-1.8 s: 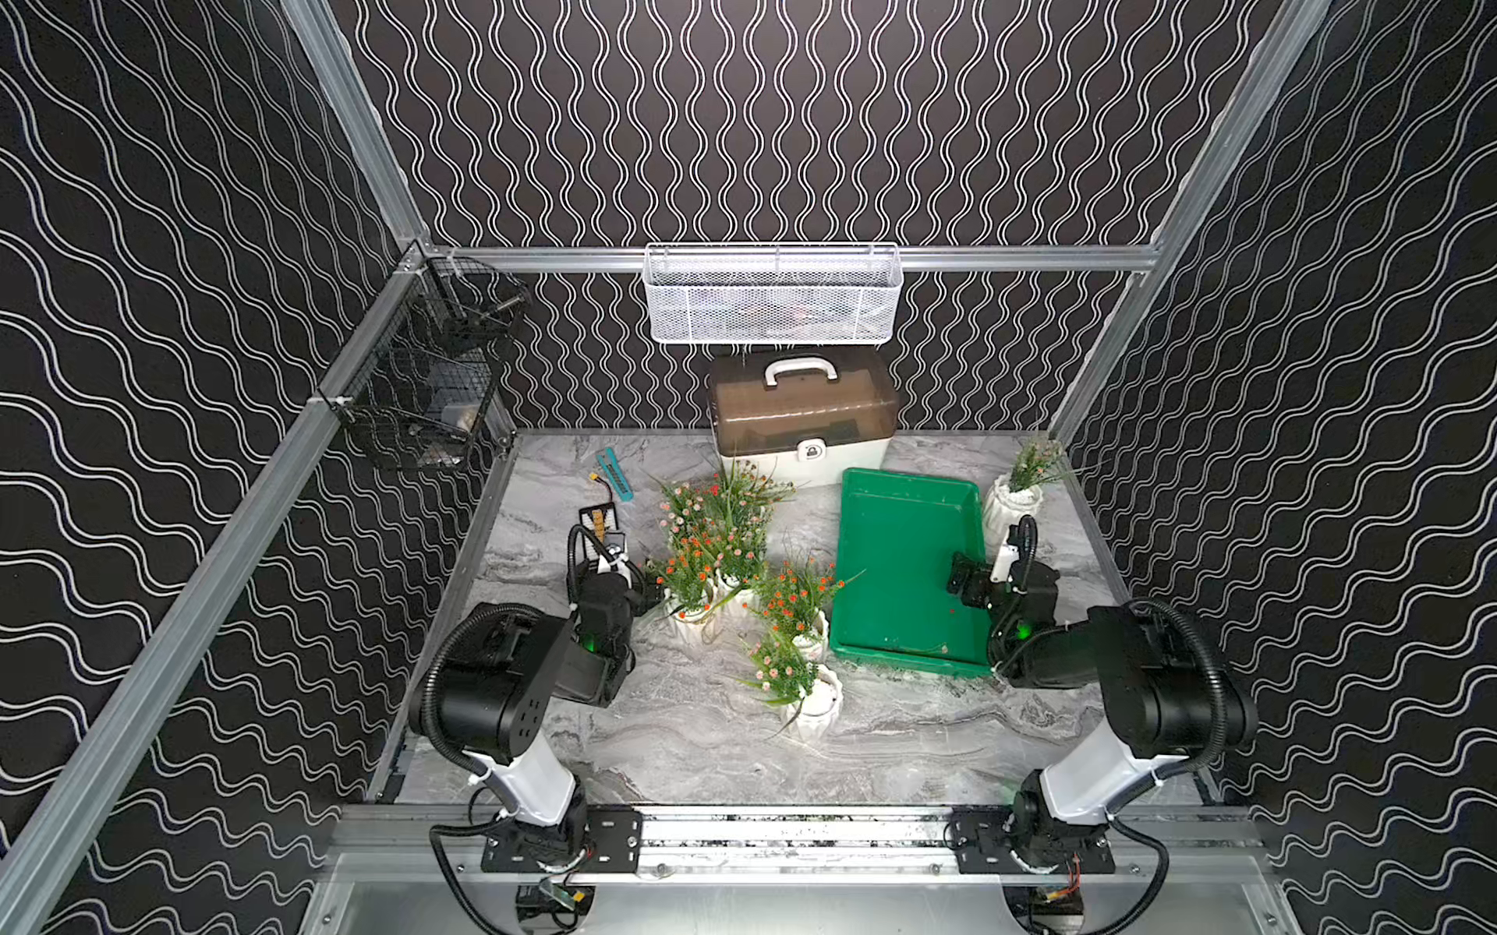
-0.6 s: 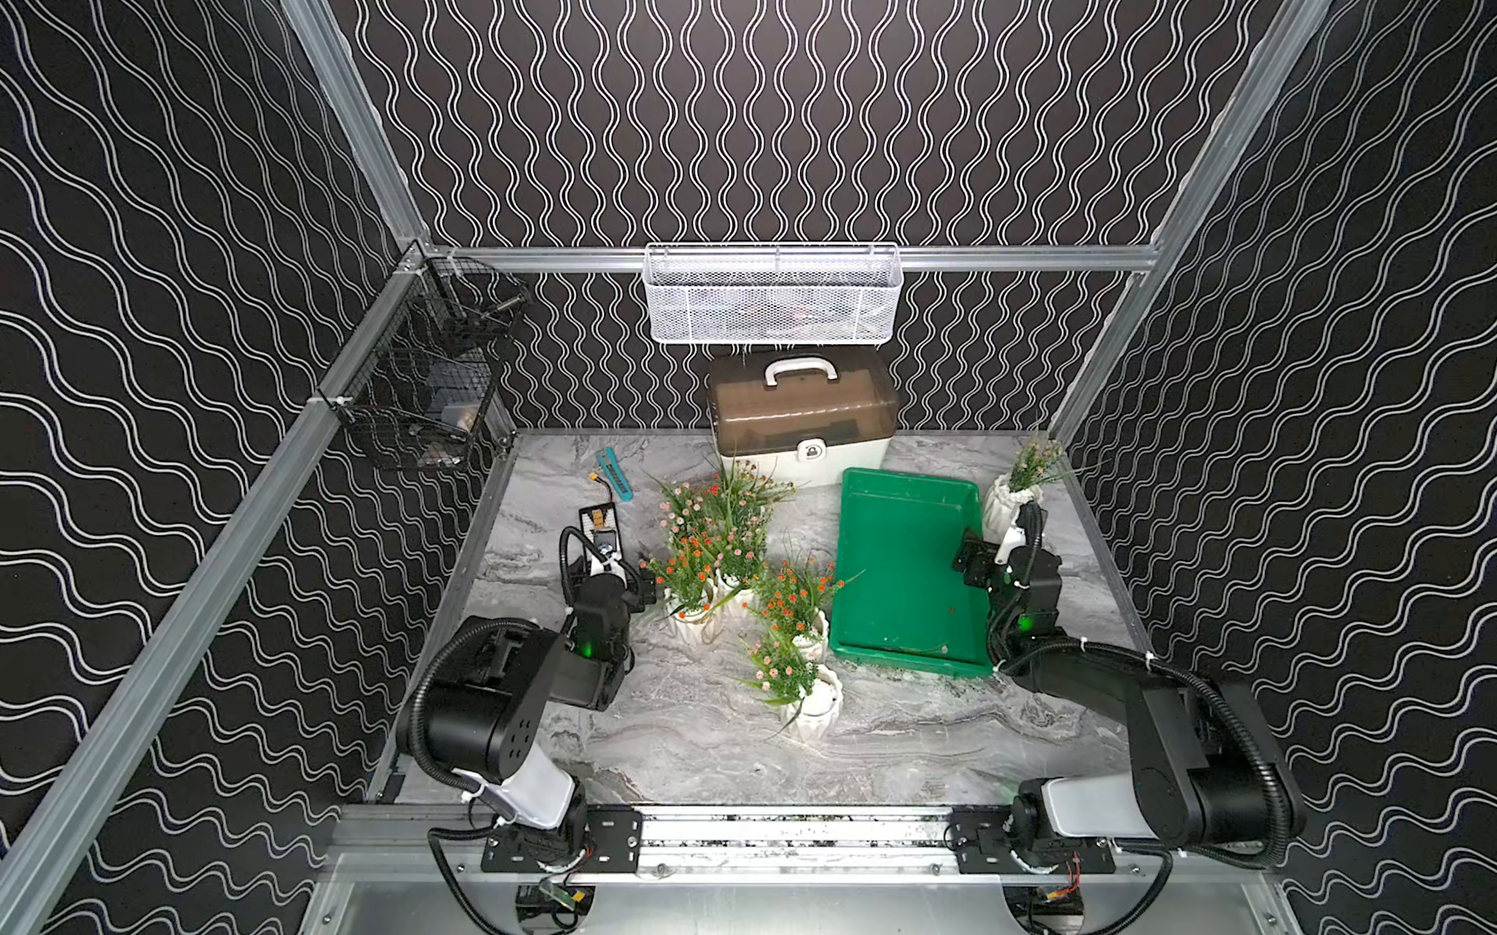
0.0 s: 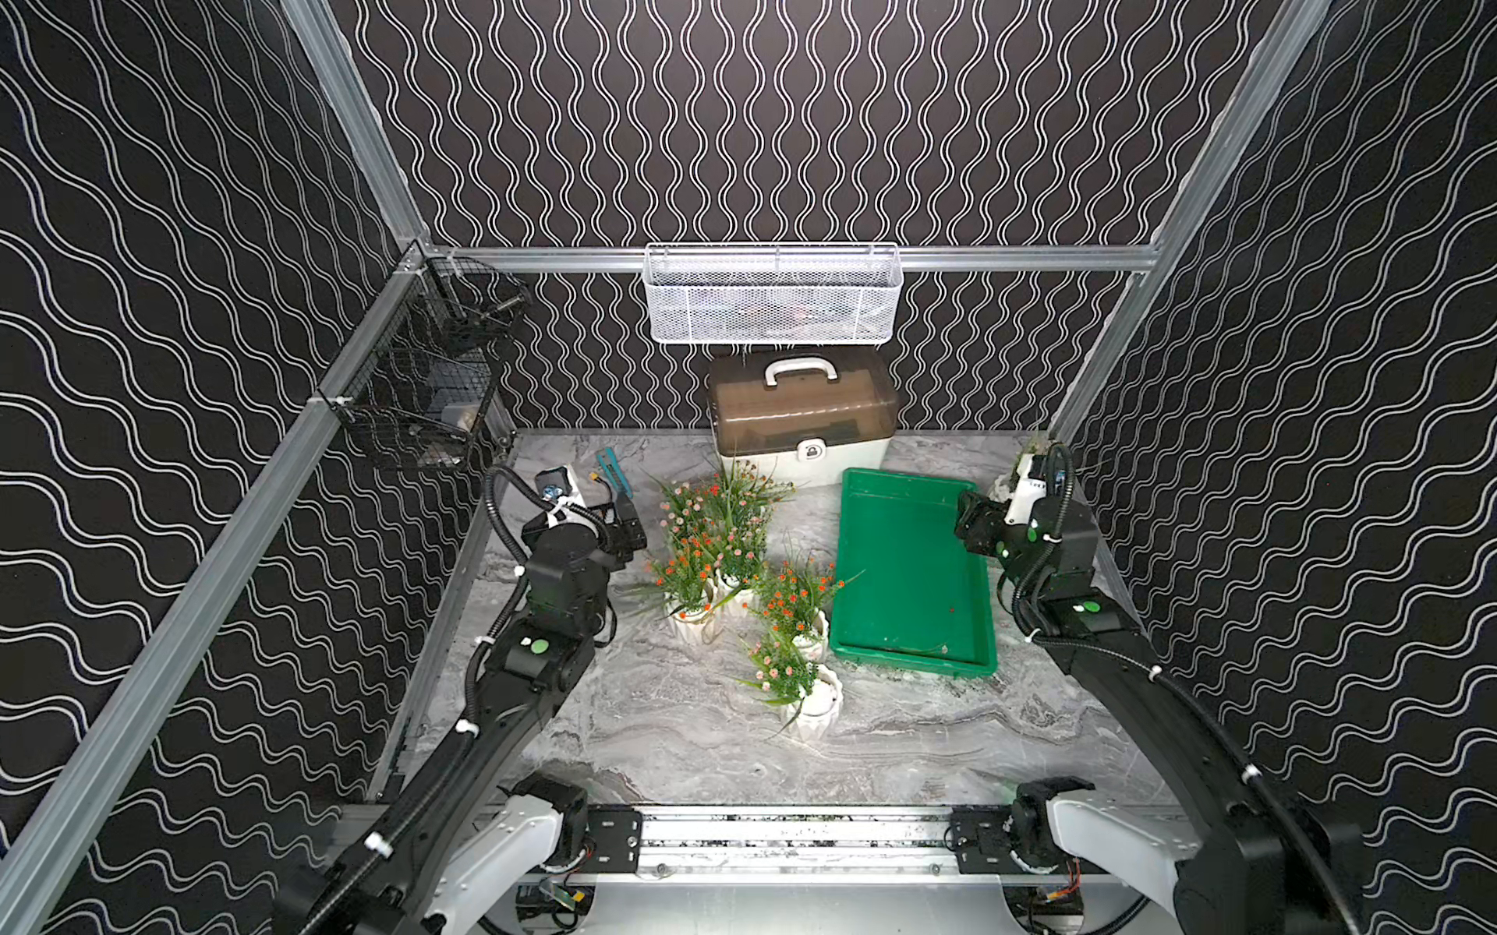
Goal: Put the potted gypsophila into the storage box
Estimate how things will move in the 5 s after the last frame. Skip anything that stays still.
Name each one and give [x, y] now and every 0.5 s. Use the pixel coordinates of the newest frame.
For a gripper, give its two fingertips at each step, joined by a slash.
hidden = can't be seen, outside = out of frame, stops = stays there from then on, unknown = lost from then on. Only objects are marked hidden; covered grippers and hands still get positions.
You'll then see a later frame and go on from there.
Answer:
white pot with pale pink flowers: [800, 687] [800, 687] [800, 687] [800, 687] [800, 687] [800, 687] [799, 686] [802, 683] [808, 680] [831, 652] [874, 592]
robot's left gripper: [559, 506]/[624, 491] [656, 566]/[706, 569] [689, 613]/[722, 624] [694, 628]/[725, 636] [697, 631]/[729, 648] stops
robot's right gripper: [963, 493]/[1004, 503] [923, 572]/[945, 576] [873, 638]/[889, 639] [857, 676]/[875, 675] [836, 691]/[857, 687] [826, 687]/[845, 681] [827, 682]/[841, 678] [828, 681]/[836, 679] [838, 678]/[843, 676] [856, 663]/[861, 661] [916, 594]/[922, 594]

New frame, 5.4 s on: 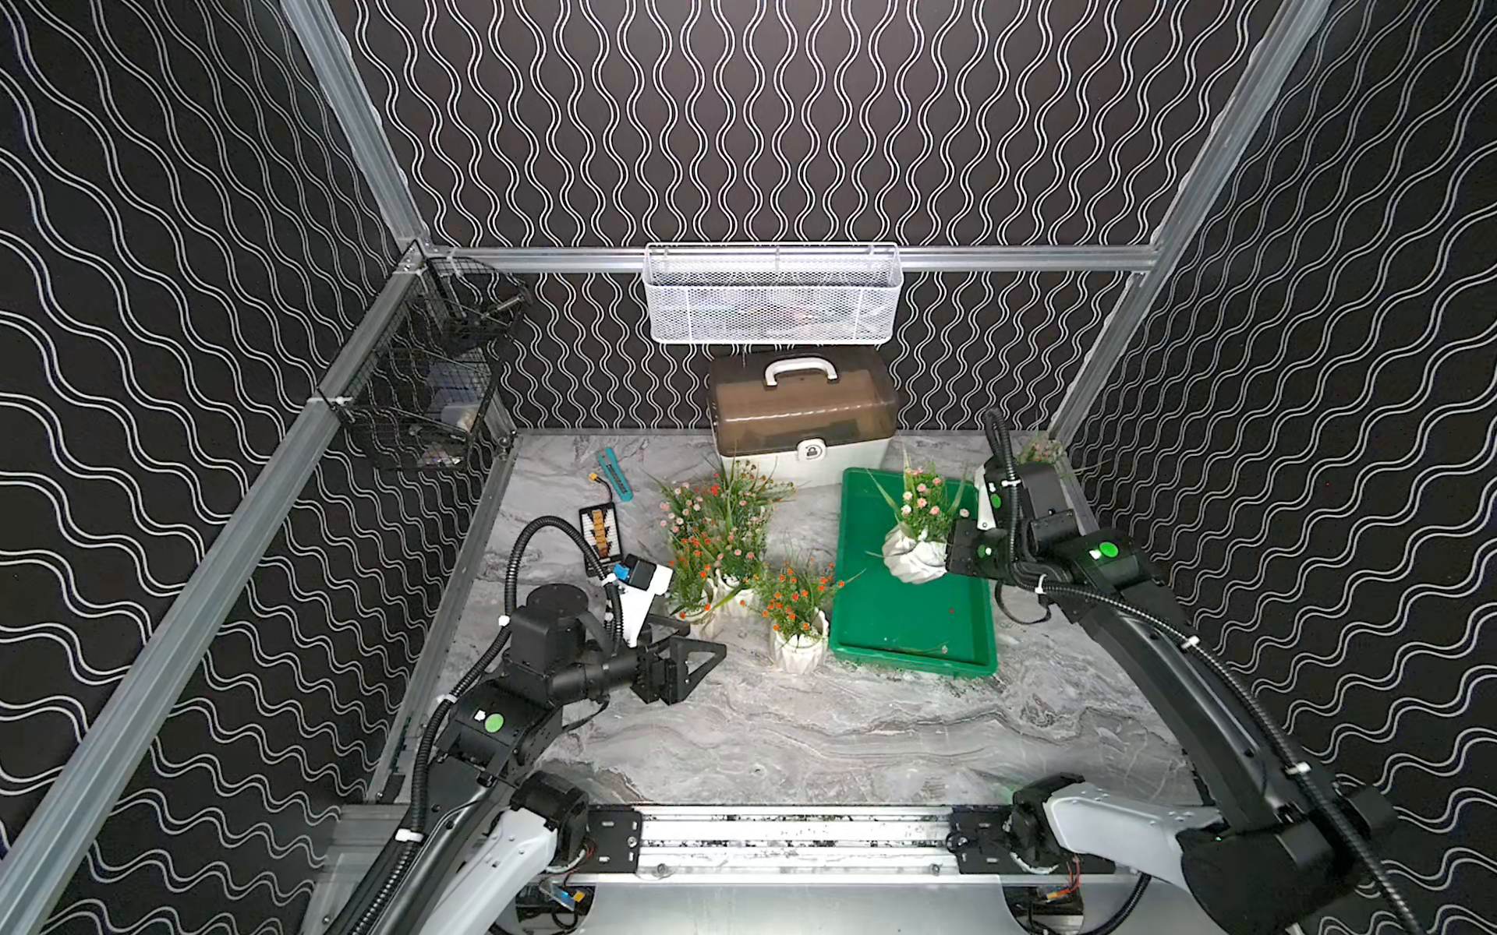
white pot with pale pink flowers: [919, 531] [904, 491] [887, 480] [878, 482] [871, 486] stops
robot's left gripper: [692, 629]/[725, 652] [686, 627]/[722, 650] [663, 617]/[705, 654] [661, 612]/[705, 650] [662, 611]/[706, 647] [662, 610]/[706, 646] [661, 609]/[707, 643] [679, 604]/[722, 619] [708, 623]/[750, 633] [735, 634]/[779, 649] [736, 622]/[780, 638]
robot's right gripper: [952, 544]/[958, 545] [936, 500]/[940, 501] [914, 489]/[919, 490] [903, 497]/[907, 498] [894, 497]/[898, 498] [886, 497]/[896, 499] [899, 491]/[919, 495] [909, 537]/[930, 546] [855, 592]/[871, 595] [845, 625]/[861, 627] [838, 630]/[853, 633]

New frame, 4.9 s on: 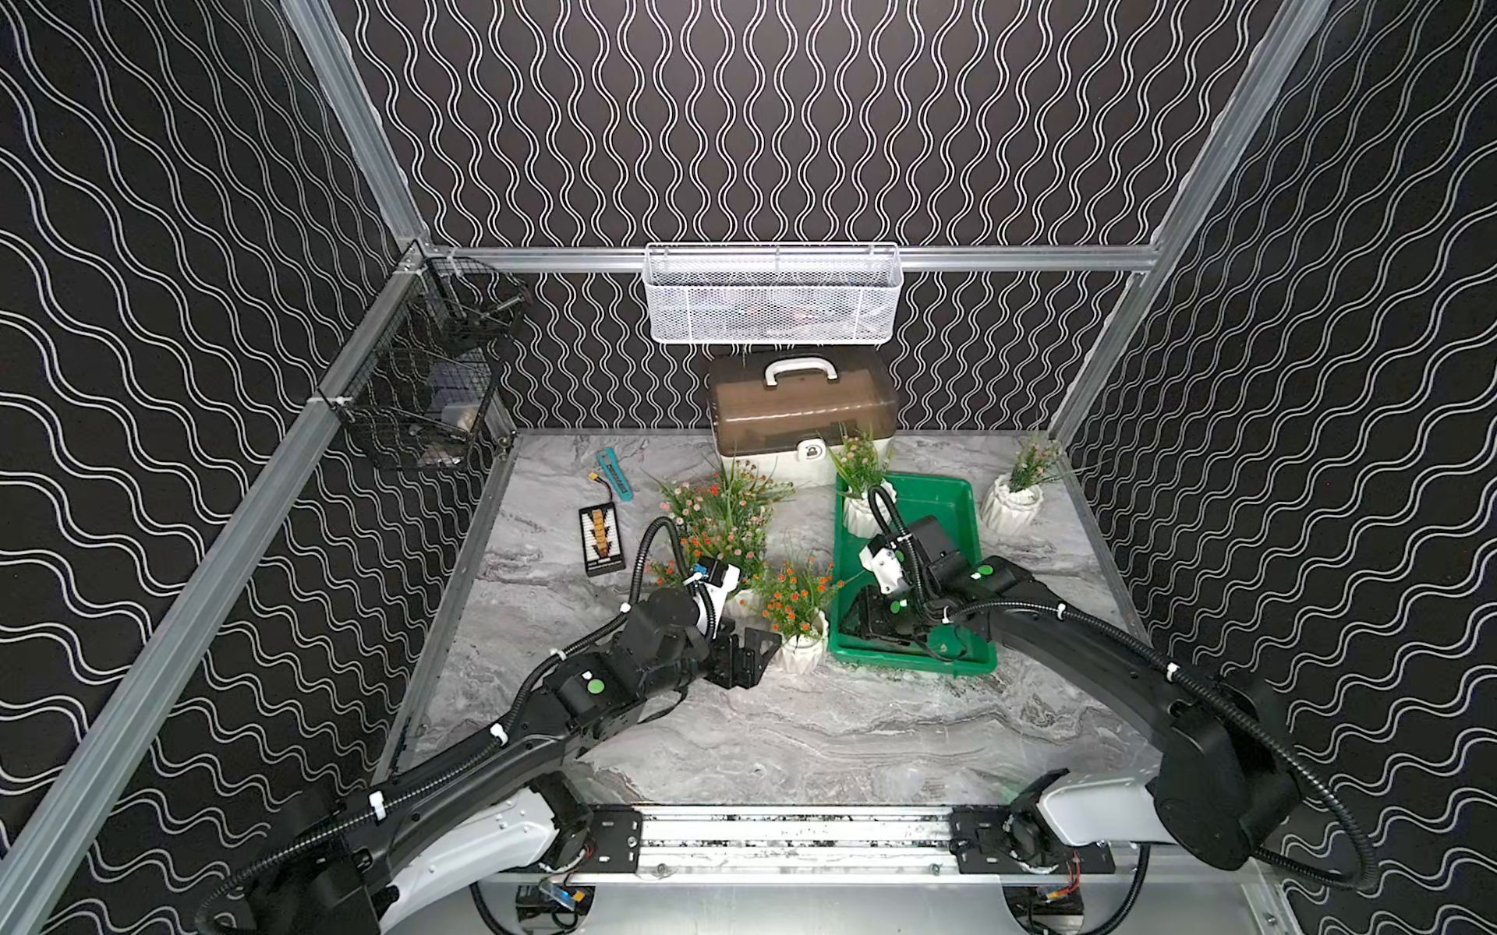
white pot with orange flowers: [798, 617] [798, 617] [797, 617] [794, 617] [789, 619] [792, 617] [801, 603] [829, 570] [905, 510] [925, 480] [940, 478]
robot's right gripper: [840, 629]/[855, 632] [824, 625]/[840, 628] [818, 623]/[832, 625] [809, 630]/[821, 631] [809, 625]/[813, 625] [815, 622]/[818, 622] [822, 613]/[826, 612] [851, 575]/[855, 575] [930, 521]/[934, 522] [948, 492]/[952, 494] [965, 492]/[969, 494]

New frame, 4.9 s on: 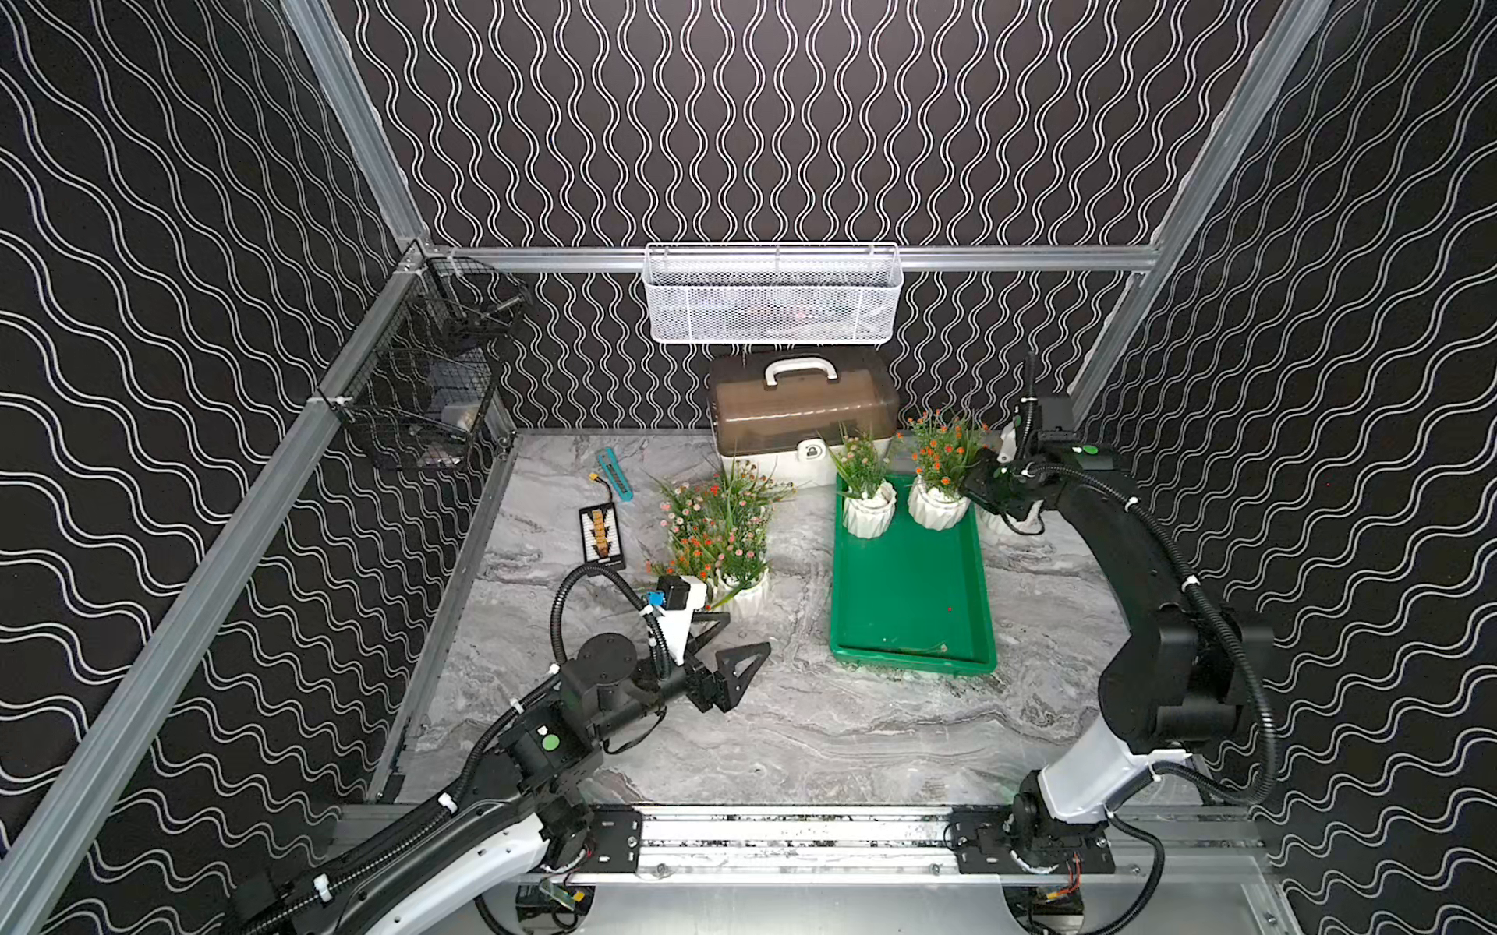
robot's left gripper: [731, 618]/[769, 648] [732, 619]/[771, 649] [733, 619]/[771, 649] [733, 620]/[772, 650] [734, 621]/[772, 650] [734, 621]/[772, 650] [732, 619]/[771, 648] [732, 619]/[771, 650] [734, 621]/[773, 653] [789, 606]/[832, 631] [821, 581]/[868, 608]
robot's right gripper: [964, 489]/[968, 492] [960, 505]/[963, 507] [951, 506]/[954, 508] [946, 500]/[949, 502] [942, 504]/[945, 506] [947, 489]/[964, 501] [979, 503]/[998, 517] [1000, 474]/[1021, 486] [997, 479]/[1018, 486] [992, 484]/[1008, 489] [992, 488]/[1003, 491]

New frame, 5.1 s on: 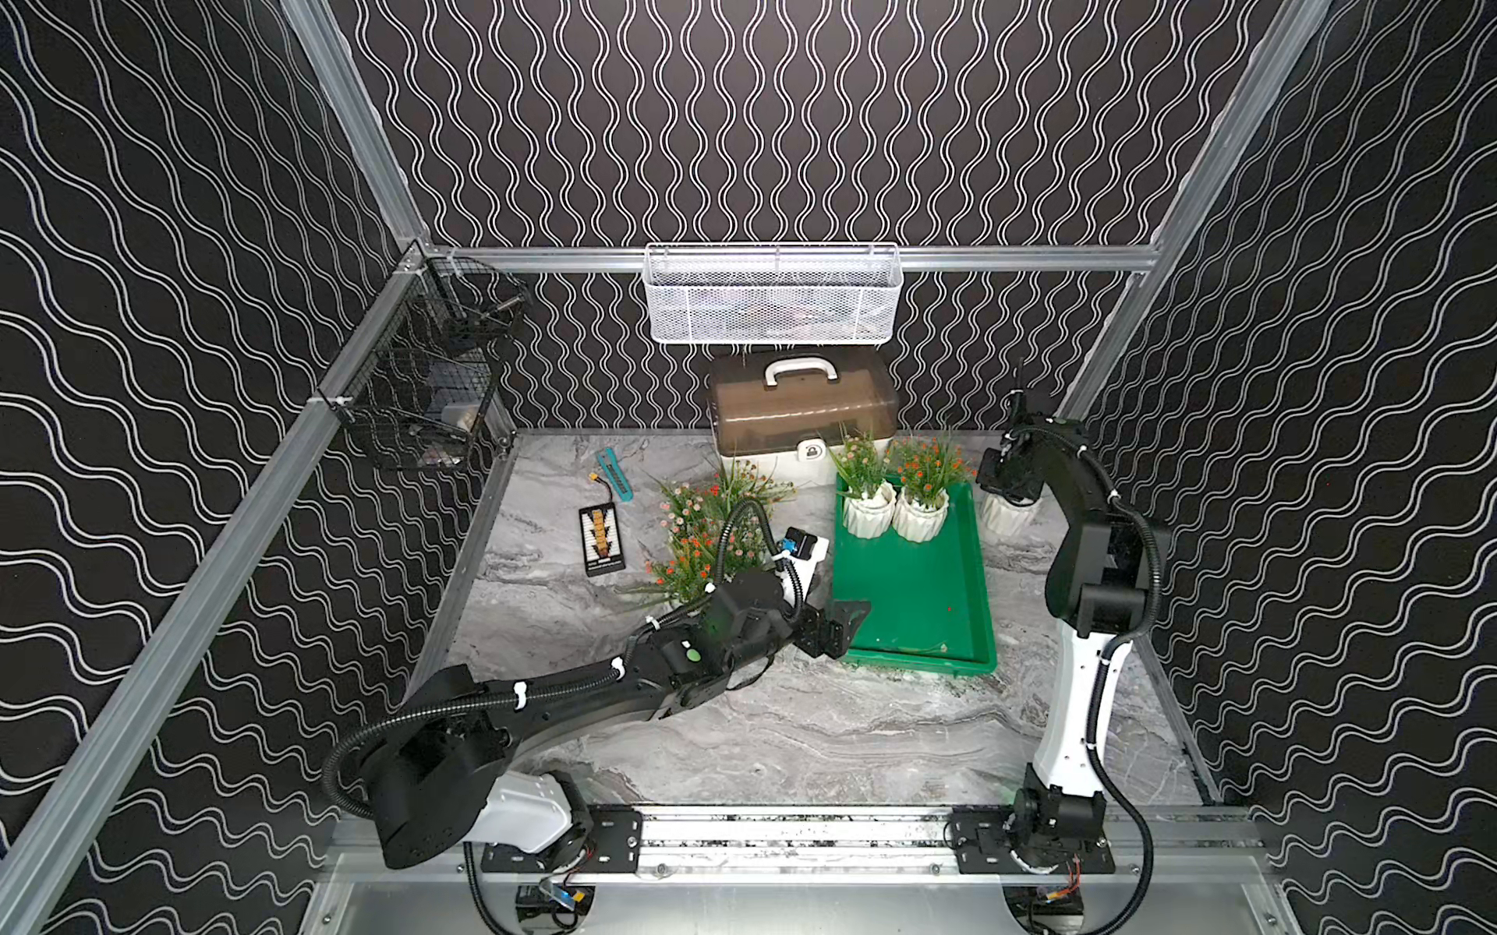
white pot with green sprigs and pale buds: [1015, 496] [1015, 496] [1022, 492] [1029, 489] [992, 502] [933, 513] [897, 527] [882, 536] [875, 538] stops
robot's left gripper: [822, 581]/[869, 607] [822, 582]/[871, 609] [817, 579]/[865, 608] [793, 594]/[841, 630] [784, 598]/[831, 637] [768, 603]/[817, 642] stops
robot's right gripper: [992, 489]/[1002, 492] [993, 489]/[998, 490] [1000, 483]/[1004, 484] [1015, 479]/[1020, 481] [984, 486]/[989, 488] [912, 506]/[917, 506] [882, 518]/[887, 517] [866, 530]/[870, 530] [857, 535]/[862, 535] stops

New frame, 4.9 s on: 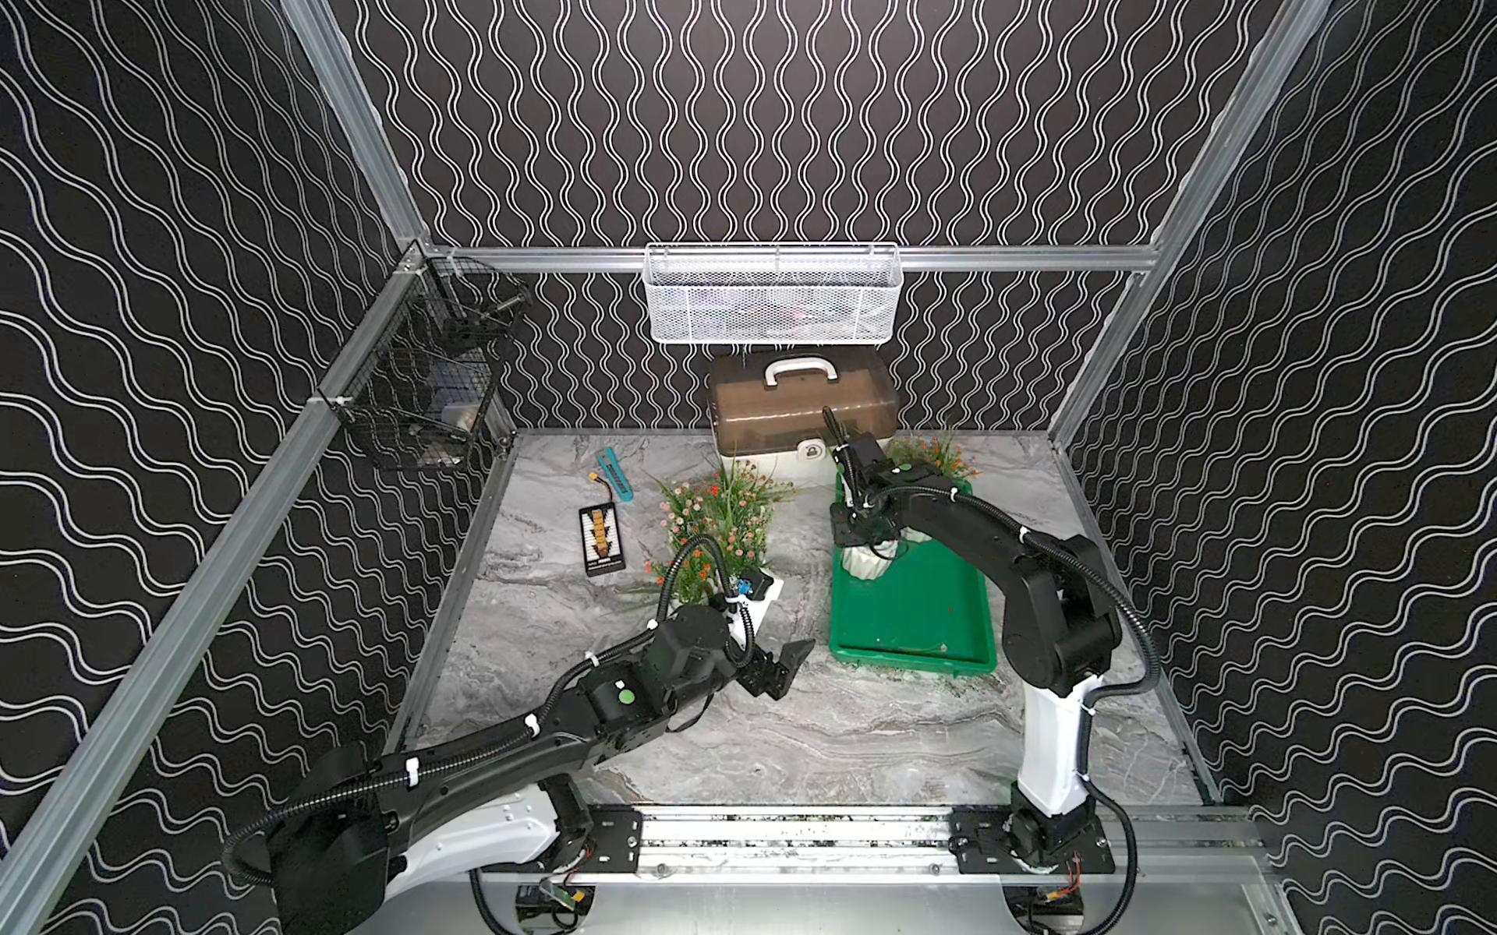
robot's left gripper: [765, 605]/[813, 644] [763, 604]/[812, 643] [753, 601]/[805, 636] [721, 609]/[775, 634] [732, 635]/[773, 655] [756, 589]/[795, 609] [759, 579]/[791, 598] [758, 574]/[784, 591] [756, 578]/[777, 592] stops
robot's right gripper: [848, 536]/[852, 536] [844, 531]/[859, 530] [859, 540]/[881, 540] [846, 579]/[865, 580] [843, 577]/[861, 578] [856, 573]/[873, 575] [891, 561]/[904, 569] stops

